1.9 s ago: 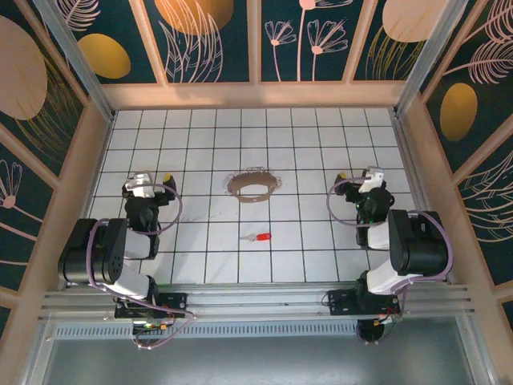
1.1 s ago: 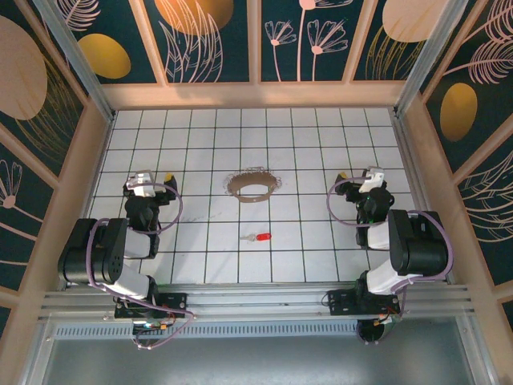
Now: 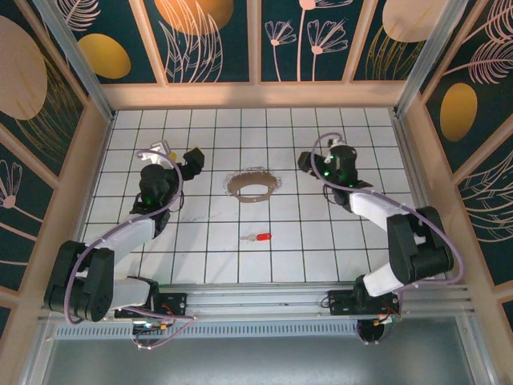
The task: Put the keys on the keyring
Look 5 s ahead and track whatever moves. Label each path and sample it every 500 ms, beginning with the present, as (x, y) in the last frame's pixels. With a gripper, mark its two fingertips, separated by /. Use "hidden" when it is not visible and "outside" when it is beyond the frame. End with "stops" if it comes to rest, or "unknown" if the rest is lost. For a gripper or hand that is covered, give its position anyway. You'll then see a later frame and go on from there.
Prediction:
robot's left gripper: (176, 154)/(197, 148) (209, 181)/(229, 176) (216, 183)/(235, 177) (219, 179)/(238, 174) (222, 178)/(240, 173) stops
robot's right gripper: (304, 156)/(324, 163) (278, 182)/(292, 186) (273, 189)/(285, 193) (271, 189)/(283, 192) (269, 187)/(278, 190) (269, 188)/(277, 190) (271, 186)/(278, 188) (272, 186)/(275, 186) (270, 192)/(270, 192) (263, 202)/(275, 202) (266, 200)/(280, 200)

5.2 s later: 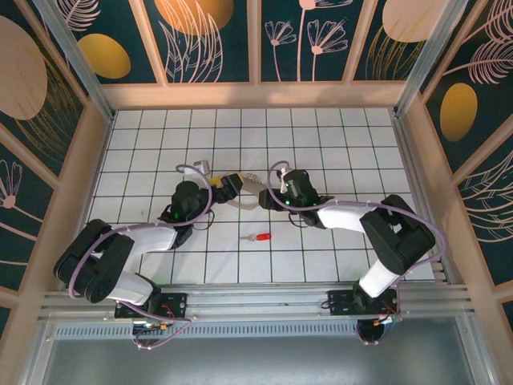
robot's right gripper: (262, 196)/(275, 196) (255, 198)/(266, 197) (256, 200)/(267, 199) (256, 202)/(267, 201) (254, 199)/(267, 197) (256, 206)/(270, 205) (255, 204)/(268, 203) (254, 203)/(267, 202) (250, 204)/(262, 202) stops

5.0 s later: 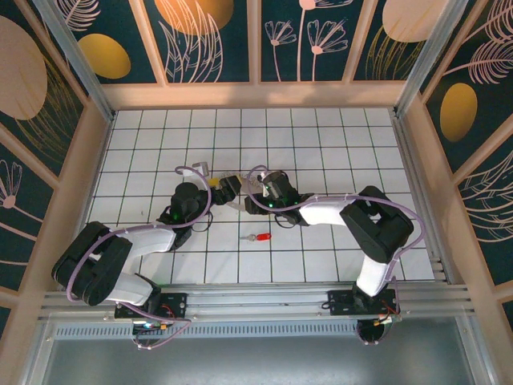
oval metal plate with keyrings: (244, 192) (243, 192) (243, 192) (242, 192) (242, 192) (242, 192) (242, 192) (246, 190) (266, 185) (264, 190) (261, 194)
robot's left gripper: (219, 180)/(238, 176) (219, 180)/(238, 177) (219, 180)/(238, 177) (218, 179)/(238, 176) (218, 178)/(237, 175) (218, 178)/(237, 175) (218, 178)/(237, 175) (214, 176)/(234, 172) (216, 150)/(239, 150) (237, 150)/(249, 155) (241, 150)/(253, 155)
robot's right gripper: (248, 202)/(261, 200) (248, 203)/(260, 202) (241, 211)/(252, 209) (243, 208)/(254, 206) (248, 208)/(255, 207) (250, 207)/(255, 206) (252, 206)/(254, 206) (256, 199)/(256, 199) (281, 157)/(282, 157) (278, 158)/(279, 157) (268, 166)/(269, 166)

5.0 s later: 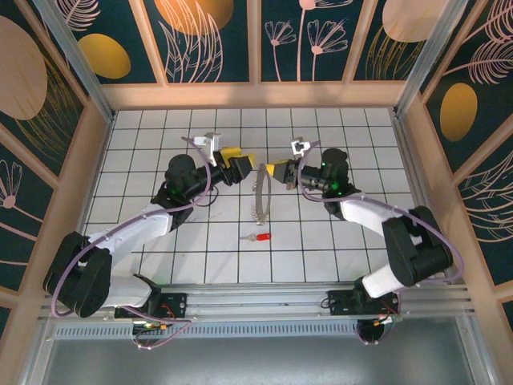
oval metal plate with keyrings: (261, 194) (253, 196) (247, 204) (242, 210) (241, 212) (241, 212) (241, 212) (241, 212) (241, 212) (241, 210) (247, 196)
robot's left gripper: (241, 150)/(254, 155) (234, 150)/(249, 154) (234, 155)/(249, 159) (235, 157)/(250, 161) (235, 157)/(250, 161) (235, 156)/(249, 161) (235, 157)/(249, 161) (235, 157)/(250, 162) (235, 157)/(250, 162) (232, 158)/(249, 161) (230, 147)/(246, 151)
robot's right gripper: (269, 166)/(269, 166) (261, 161)/(261, 161) (268, 192)/(268, 192) (264, 200)/(264, 200) (263, 204)/(267, 204) (264, 206)/(267, 206) (265, 207)/(267, 207) (266, 207)/(267, 207) (265, 206)/(267, 206) (266, 206)/(266, 206) (270, 160)/(270, 160)

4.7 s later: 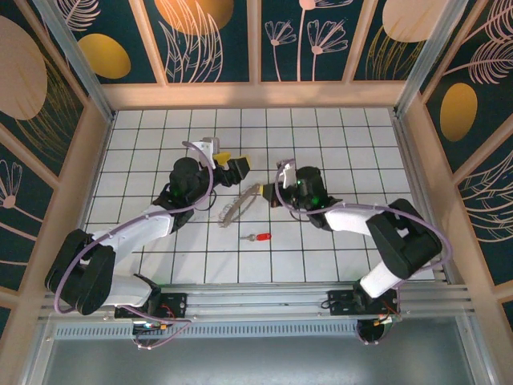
oval metal plate with keyrings: (240, 205) (251, 190) (257, 181) (256, 182) (254, 185) (255, 187) (257, 190) (269, 179) (267, 187) stops
robot's left gripper: (231, 154)/(248, 157) (231, 145)/(246, 150) (251, 152)/(256, 157) (259, 156)/(262, 161) (261, 157)/(262, 159) (261, 160)/(262, 161) (262, 163)/(262, 163) (262, 160)/(262, 160) (267, 166)/(267, 166) stops
robot's right gripper: (262, 188)/(262, 188) (271, 156)/(271, 155) (267, 156)/(267, 156) (264, 160)/(265, 160) (264, 160)/(264, 160) (264, 162)/(264, 161) (263, 164)/(263, 164) (265, 159)/(268, 156) (281, 157)/(285, 154) (280, 166)/(282, 163) (273, 171)/(275, 169)

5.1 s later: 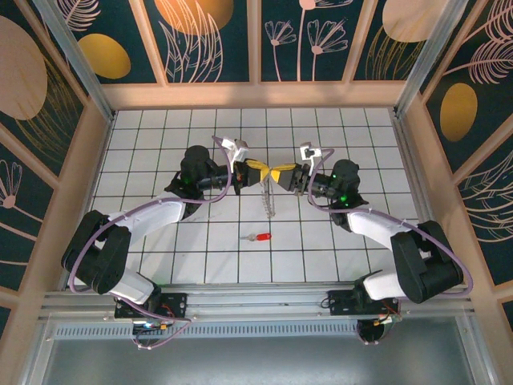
oval metal plate with keyrings: (268, 190) (269, 192) (262, 192) (270, 187) (269, 183) (262, 185) (263, 186) (266, 184) (269, 182) (268, 179) (275, 191)
robot's left gripper: (268, 169)/(268, 169) (268, 169)/(268, 169) (267, 168)/(267, 168) (252, 151)/(260, 160) (257, 162)/(262, 169) (261, 162)/(263, 167) (263, 164)/(264, 168) (264, 165)/(264, 165) (266, 166)/(266, 166) stops
robot's right gripper: (273, 172)/(274, 170) (269, 172)/(271, 170) (269, 171)/(269, 171) (271, 168)/(271, 168) (273, 163)/(273, 163) (270, 164)/(270, 164) (268, 165)/(268, 165) (267, 165)/(267, 165) (290, 155)/(296, 150) (287, 162)/(294, 156) (280, 173)/(283, 166)

